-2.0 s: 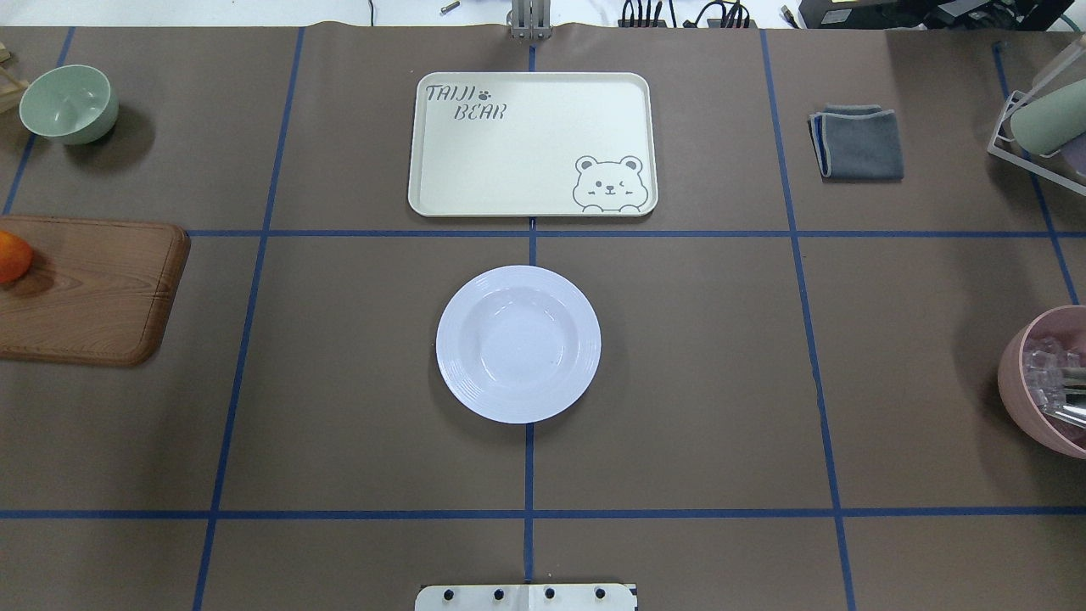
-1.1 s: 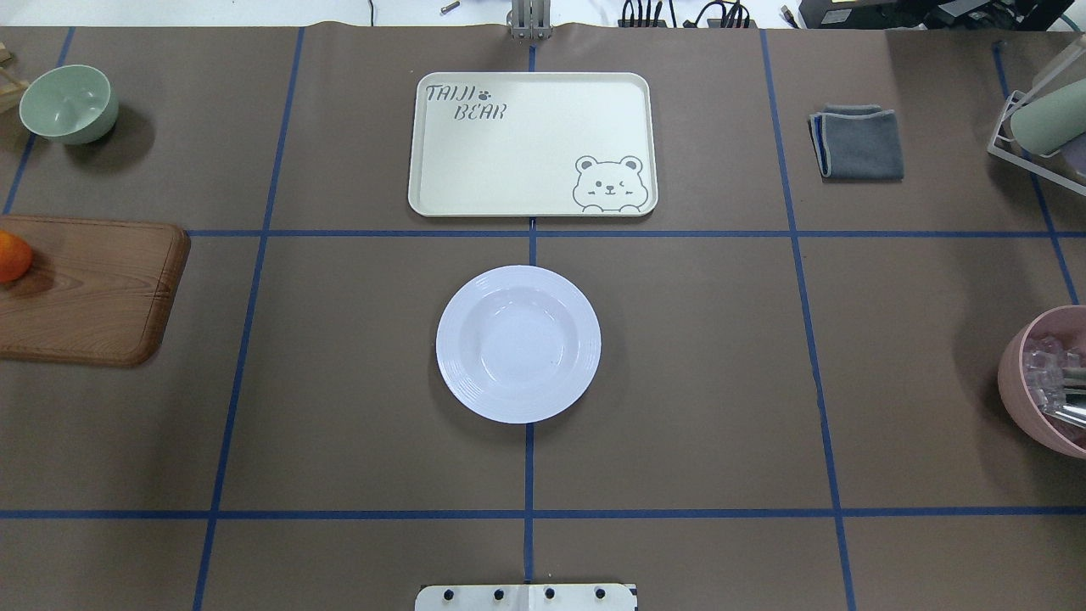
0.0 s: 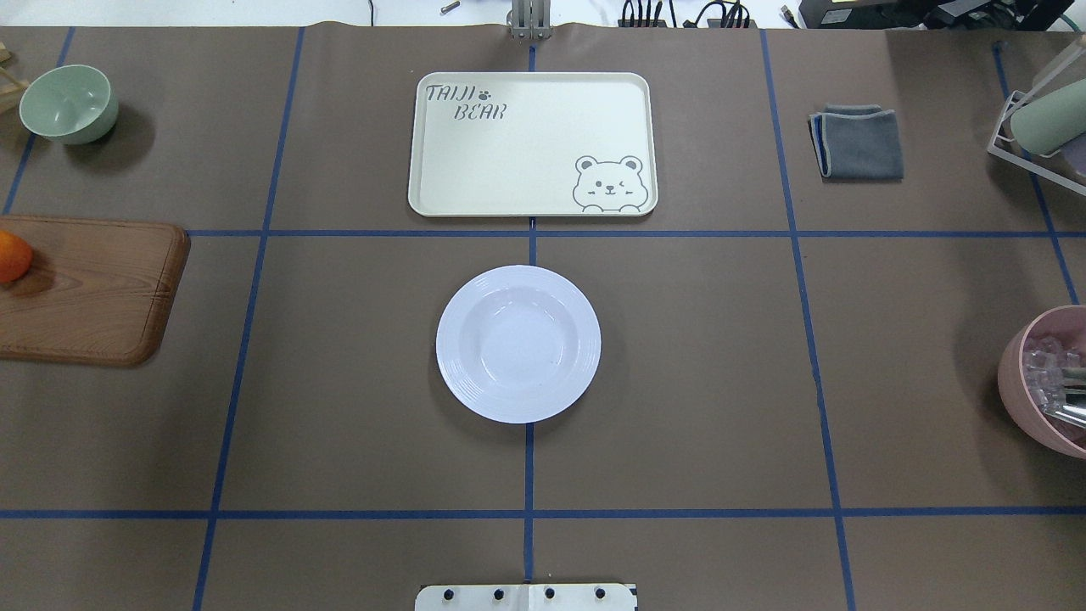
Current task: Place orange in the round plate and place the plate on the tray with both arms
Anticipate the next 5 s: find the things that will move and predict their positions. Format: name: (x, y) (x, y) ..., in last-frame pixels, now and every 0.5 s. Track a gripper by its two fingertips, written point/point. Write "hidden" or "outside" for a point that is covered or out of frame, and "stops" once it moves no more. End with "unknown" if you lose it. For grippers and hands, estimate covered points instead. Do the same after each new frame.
orange: (7, 256) (7, 256) (7, 256) (7, 256) (7, 256) (5, 257) (2, 260) (28, 208) (194, 172) (359, 226) (444, 281)
robot's left gripper: outside outside outside/(9, 218) outside/(11, 235) outside/(8, 249) outside/(12, 257) outside/(18, 269) (5, 225)/(54, 230) (160, 164)/(215, 160) (363, 236)/(417, 226) (434, 315)/(486, 308)
robot's right gripper: outside outside outside outside outside outside outside outside outside outside (988, 158)/(1049, 175)

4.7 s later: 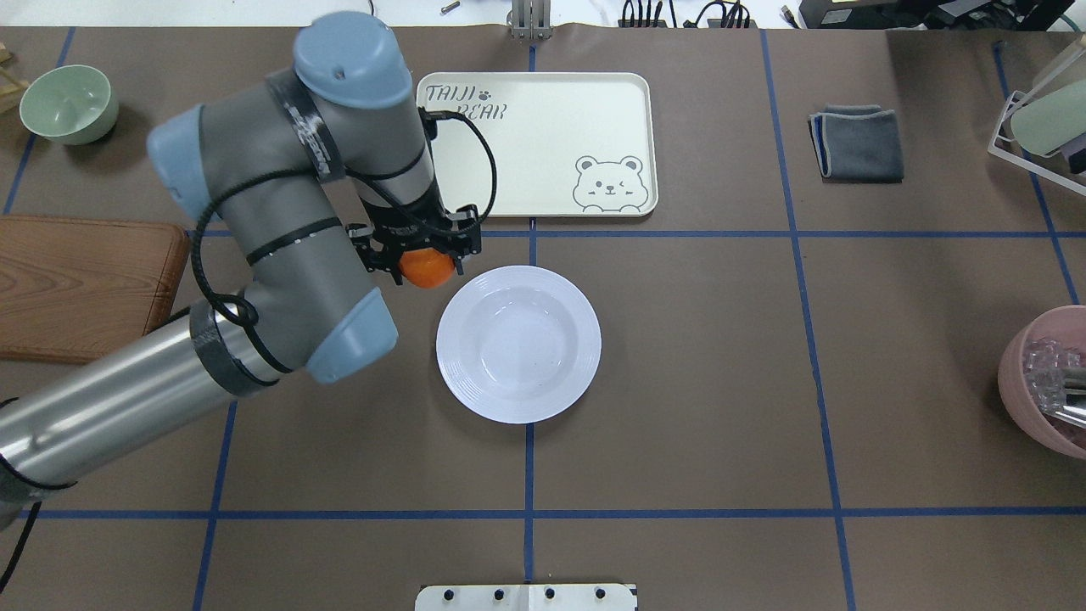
orange: (426, 263) (458, 294) (490, 325) (501, 335) stops
robot's left gripper: (402, 278)/(456, 269) (456, 330)/(507, 322) (478, 345)/(526, 338) (474, 339)/(536, 331) (408, 252)/(474, 244) (203, 97)/(276, 102) (120, 61)/(196, 67) (111, 65)/(186, 70) (108, 67)/(184, 72) (104, 72)/(179, 78) (102, 76)/(177, 81)
robot's right gripper: (1077, 172)/outside (926, 162)/(982, 186) (877, 170)/(931, 197) (860, 174)/(913, 201) (791, 192)/(845, 219) (664, 233)/(711, 266) (595, 283)/(634, 314) (575, 304)/(613, 334) (566, 315)/(605, 344) (553, 325)/(592, 353) (546, 327)/(586, 355)

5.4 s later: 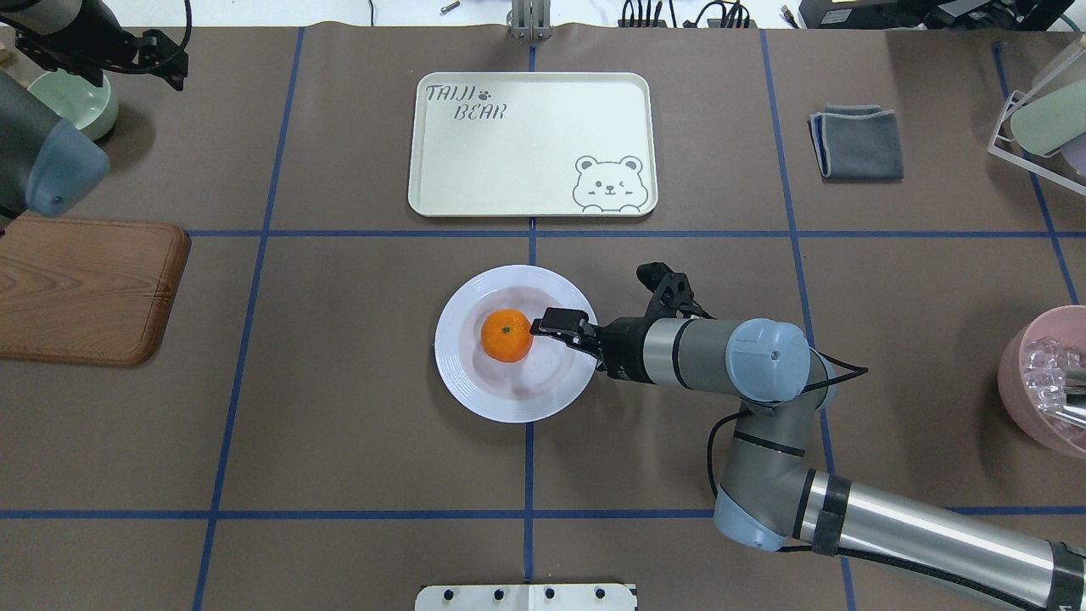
orange: (506, 334) (483, 322) (464, 293) (504, 163) (533, 105) (535, 106) (529, 124) stops
white round plate: (516, 343) (495, 329) (477, 305) (510, 183) (537, 123) (538, 123) (531, 141) stops
robot's left gripper: (102, 78)/(177, 83) (102, 78)/(177, 83) (94, 71)/(170, 76) (86, 65)/(163, 69) (85, 65)/(162, 69) (83, 70)/(160, 74) (82, 73)/(158, 77) (81, 73)/(157, 77) (44, 101)/(121, 110) outside outside
robot's right gripper: (534, 328)/(574, 356) (532, 325)/(562, 347) (526, 302)/(530, 306) (557, 200)/(560, 205) (583, 130)/(585, 136) (573, 144)/(576, 149) (571, 148)/(585, 168) (639, 139)/(688, 178) (860, 157)/(923, 182) outside outside

